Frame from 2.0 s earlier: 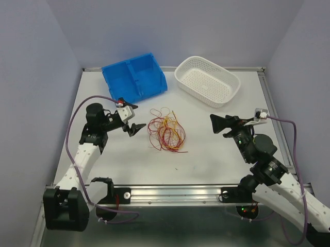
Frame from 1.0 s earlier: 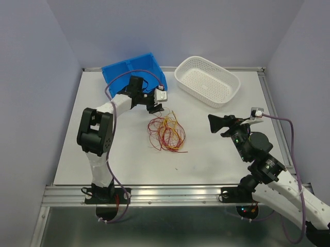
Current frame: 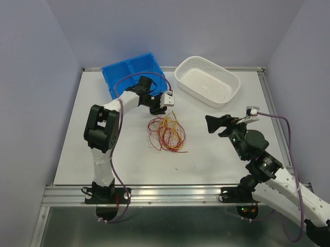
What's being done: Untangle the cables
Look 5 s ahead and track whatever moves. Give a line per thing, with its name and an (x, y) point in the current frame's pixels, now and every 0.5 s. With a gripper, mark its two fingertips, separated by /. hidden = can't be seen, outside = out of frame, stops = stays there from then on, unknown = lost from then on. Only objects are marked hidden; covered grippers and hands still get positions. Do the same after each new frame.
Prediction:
thin yellow cable: (167, 126) (166, 122) (164, 111) (163, 95) (156, 90) (158, 87) (180, 74) (194, 71) (200, 81) stops
robot's left gripper: (166, 108)/(166, 114) (165, 106)/(165, 106) (159, 85)/(159, 85) (153, 70)/(153, 70) (153, 68)/(153, 68) (153, 68)/(153, 68) (174, 54)/(174, 54) (191, 55)/(191, 55) (196, 59)/(202, 67) (176, 57)/(184, 68) (160, 97)/(166, 110)
robot's right gripper: (207, 115)/(222, 116) (197, 119)/(212, 118) (180, 119)/(192, 113) (164, 110)/(173, 102) (156, 114)/(164, 105) (160, 105)/(160, 105) (184, 81)/(184, 81) (204, 72)/(204, 72) (208, 74)/(216, 78) (206, 69)/(216, 73) (179, 101)/(189, 101)

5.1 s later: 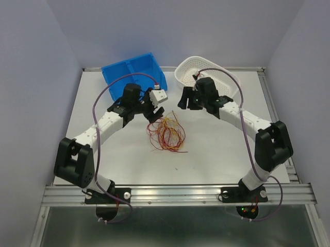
thick yellow cable: (170, 131) (170, 131) (170, 128) (168, 117) (167, 104) (166, 89) (177, 65) (177, 61) (193, 51) (210, 60) (212, 74)
thin yellow cable: (171, 133) (171, 133) (171, 133) (170, 131) (168, 128) (166, 126) (171, 130) stops
robot's left gripper: (157, 103)/(163, 115) (153, 103)/(161, 114) (153, 102)/(161, 113) (147, 96)/(156, 109) (157, 106)/(162, 120) (167, 113)/(171, 126) (168, 117)/(172, 129) (151, 97)/(160, 109) (148, 97)/(157, 108) stops
robot's right gripper: (177, 105)/(187, 105) (174, 118)/(182, 118) (172, 114)/(172, 114) (173, 95)/(173, 95) (172, 79)/(172, 79) (167, 61)/(167, 61) (194, 5)/(194, 5) (202, 5)/(202, 5) (201, 10)/(201, 10) (231, 20)/(231, 20) (220, 53)/(220, 53)

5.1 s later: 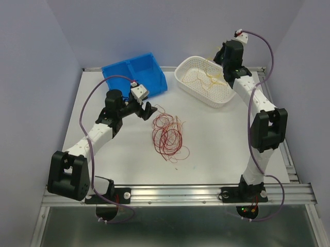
thick yellow cable: (212, 76) (212, 86) stops
thin yellow cable: (173, 131) (173, 131) (173, 131) (173, 131) (173, 131) (172, 131) (172, 126) (173, 116) (173, 112) (173, 115) (167, 125)
tangle of red cables: (168, 136) (168, 136) (168, 136) (168, 136) (168, 136) (167, 136) (167, 136) (167, 136) (168, 136) (167, 135) (161, 134)
robot's left gripper: (148, 97)/(157, 108) (148, 98)/(157, 109) (148, 100)/(157, 110) (145, 100)/(154, 110) (142, 99)/(151, 108) (142, 99)/(151, 108) (140, 99)/(150, 107) (146, 100)/(154, 112) (168, 115)/(170, 131) (175, 118)/(175, 118) (163, 115)/(163, 115)
robot's right gripper: (219, 53)/(219, 53) (209, 70)/(216, 73) (180, 78)/(190, 78) (177, 117)/(185, 112) (171, 126)/(178, 120) (173, 128)/(176, 126) (172, 109)/(172, 109) (171, 89)/(171, 89) (169, 84)/(169, 84) (170, 83)/(170, 83) (190, 91)/(204, 88)

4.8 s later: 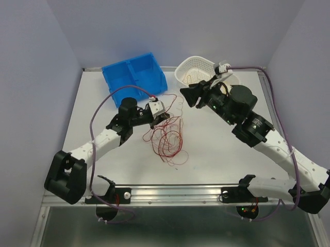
thin yellow cable: (174, 121) (166, 123) (168, 120) (183, 110) (191, 76) (207, 42) (206, 37) (204, 47) (217, 51) (226, 32) (228, 25)
tangle of red cables: (167, 135) (159, 133) (156, 132) (157, 134) (157, 135) (157, 138) stops
robot's left gripper: (169, 115)/(169, 115) (161, 111)/(161, 111) (161, 115)/(161, 115) (159, 117)/(159, 117) (158, 118)/(158, 118) (160, 122)/(160, 122) (159, 117)/(159, 117) stops
robot's right gripper: (181, 87)/(189, 84) (182, 100)/(196, 95) (167, 112)/(178, 104) (184, 97)/(184, 97) (207, 55)/(207, 55) (219, 28)/(219, 28) (224, 17)/(224, 17) (216, 37)/(216, 37) (232, 46)/(232, 46) (237, 22)/(237, 22) (246, 6)/(246, 6)

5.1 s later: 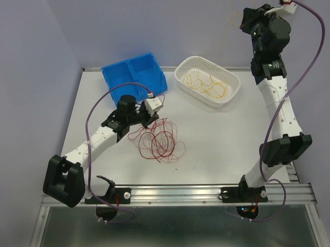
thin yellow cable: (228, 25) (216, 51) (203, 79) (203, 83) stops
tangle of red cables: (157, 138) (157, 138) (157, 138) (157, 138) (156, 137) (155, 137) (154, 137) (152, 136) (152, 136) (158, 132) (166, 126)
robot's left gripper: (159, 117)/(159, 117) (159, 117)/(159, 117) (159, 117)/(159, 117) (159, 117)/(159, 117) (157, 117)/(157, 117) (157, 117)/(157, 117) (156, 118)/(156, 118) (151, 113)/(151, 113) (152, 114)/(152, 114) (149, 113)/(149, 113) (134, 106)/(134, 106)
robot's right gripper: (246, 8)/(246, 8) (228, 43)/(228, 43) (216, 74)/(216, 74) (208, 73)/(221, 75) (178, 111)/(185, 109) (157, 126)/(161, 120) (154, 128)/(157, 124) (151, 133)/(155, 127) (152, 132)/(152, 131) (178, 99)/(178, 99) (216, 93)/(216, 93)

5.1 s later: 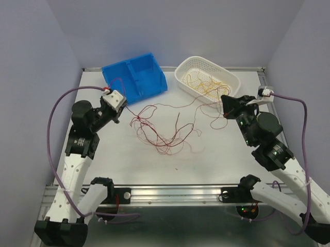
tangle of red cables: (168, 125) (155, 128) (153, 138) (155, 139) (155, 140) (155, 140) (155, 140) (156, 139) (157, 136) (155, 134) (153, 132)
robot's left gripper: (128, 101)/(128, 101) (109, 69)/(109, 69) (126, 90)/(126, 90) (132, 95)/(132, 95) (132, 96)/(132, 96) (133, 95)/(133, 95) (133, 95)/(133, 95) (133, 95)/(133, 95) (118, 83)/(118, 83) (99, 58)/(99, 58) (86, 36)/(86, 36)
robot's right gripper: (221, 95)/(221, 95) (205, 116)/(211, 116) (179, 124)/(190, 114) (152, 131)/(159, 121) (142, 137)/(145, 131) (140, 136)/(142, 129) (138, 136)/(140, 129) (140, 132)/(140, 132) (193, 115)/(193, 115) (195, 126)/(195, 126) (172, 121)/(183, 116)

